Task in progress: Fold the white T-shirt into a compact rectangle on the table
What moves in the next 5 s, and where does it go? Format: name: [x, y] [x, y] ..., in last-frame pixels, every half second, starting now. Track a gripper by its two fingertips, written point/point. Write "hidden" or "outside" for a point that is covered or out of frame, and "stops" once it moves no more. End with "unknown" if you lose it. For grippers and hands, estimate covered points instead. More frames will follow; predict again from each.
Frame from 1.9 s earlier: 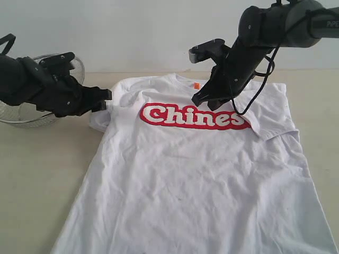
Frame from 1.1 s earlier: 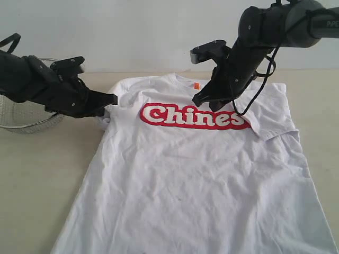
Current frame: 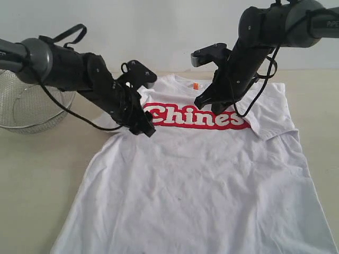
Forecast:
robot's left gripper: [138, 119]/[153, 134] [115, 82]/[129, 85] [105, 84]/[107, 84] [96, 88]/[115, 89] [103, 102]/[112, 103] [107, 68]/[108, 69] [106, 59]/[108, 59] [92, 88]/[105, 92] [89, 103]/[106, 106] [85, 104]/[102, 107] [89, 110]/[106, 112]

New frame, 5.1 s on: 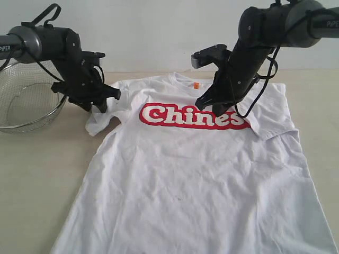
robot's left gripper: [90, 111]/[106, 113] [99, 101]/[101, 102] [131, 90]/[132, 91] [142, 105]/[146, 108] [141, 95]/[159, 107] [115, 74]/[117, 75] [120, 99]/[122, 100] [129, 111]/[130, 112] [168, 122]/[169, 123] [107, 95]/[108, 96] [113, 81]/[115, 81]
robot's right gripper: [215, 114]/[215, 114] [215, 114]/[215, 114] [215, 113]/[215, 113] [215, 113]/[215, 113] [215, 113]/[215, 113] [215, 113]/[215, 113] [215, 113]/[215, 113] [215, 113]/[215, 113] [214, 112]/[214, 112] [174, 107]/[174, 107] [145, 114]/[159, 115]

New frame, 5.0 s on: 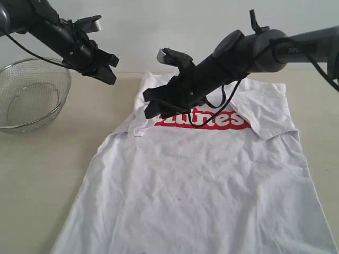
robot's left gripper: [113, 81]/[115, 81] [118, 77]/[119, 77] [118, 77]/[120, 77] [118, 77]/[120, 77] [118, 77]/[120, 77] [119, 77]/[120, 77] [118, 90]/[120, 90] [132, 122]/[133, 122] [137, 136]/[139, 137] [123, 137]/[124, 138] [110, 136]/[111, 136]
robot's right gripper: [145, 114]/[159, 115] [147, 115]/[163, 117] [146, 116]/[150, 117] [148, 111]/[148, 111] [169, 103]/[169, 103] [187, 130]/[187, 130] [186, 114]/[186, 114] [204, 91]/[204, 91] [208, 112]/[208, 112] stops

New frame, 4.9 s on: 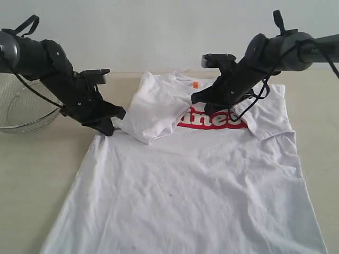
robot's left gripper: [110, 135]/[111, 135] [118, 120]/[120, 121] [116, 111]/[117, 111] [118, 125]/[119, 125] [111, 131]/[113, 131] [111, 107]/[113, 107] [139, 90]/[141, 91] [143, 93]/[144, 94] [128, 84]/[130, 85] [136, 71]/[137, 71] [139, 88]/[140, 88]
robot's right gripper: [207, 113]/[207, 113] [202, 96]/[202, 96] [204, 158]/[204, 158] [207, 181]/[207, 181] [215, 189]/[215, 189] [216, 189]/[216, 189] [216, 189]/[216, 189] [216, 189]/[216, 189] [215, 190]/[215, 190] [190, 106]/[190, 106] [164, 95]/[164, 95]

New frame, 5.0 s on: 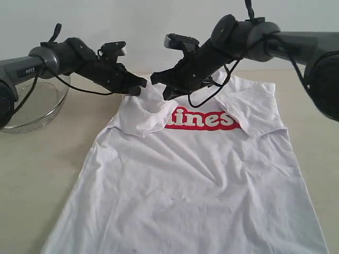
robot's left gripper: [139, 90]/[140, 90] [138, 89]/[140, 89] [134, 87]/[135, 87] [127, 87]/[128, 87] [132, 85]/[134, 85] [135, 89]/[136, 89] stops
robot's right gripper: [164, 96]/[164, 96] [167, 110]/[167, 110] [180, 112]/[180, 112] [168, 102]/[186, 100] [164, 104]/[182, 103] [168, 107]/[179, 106] [173, 109]/[174, 109] [174, 108]/[174, 108] [174, 99]/[174, 99] [165, 104]/[179, 102] [167, 114]/[167, 114]

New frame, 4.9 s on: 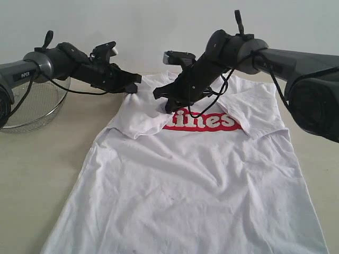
robot's left gripper: [135, 90]/[137, 90] [135, 90]/[137, 90] [135, 90]/[137, 90] [123, 78]/[124, 78] [94, 62]/[96, 62] [113, 84]/[114, 83] [77, 149]/[79, 149] [42, 203]/[44, 203] [41, 214]/[43, 214] [62, 213]/[64, 213] [66, 211]/[67, 211]
robot's right gripper: [166, 110]/[167, 110] [181, 118]/[181, 118] [175, 117]/[193, 113] [208, 93]/[209, 93] [230, 100]/[230, 99] [274, 160]/[274, 160] [306, 212]/[306, 212] [307, 228]/[308, 228] outside outside outside

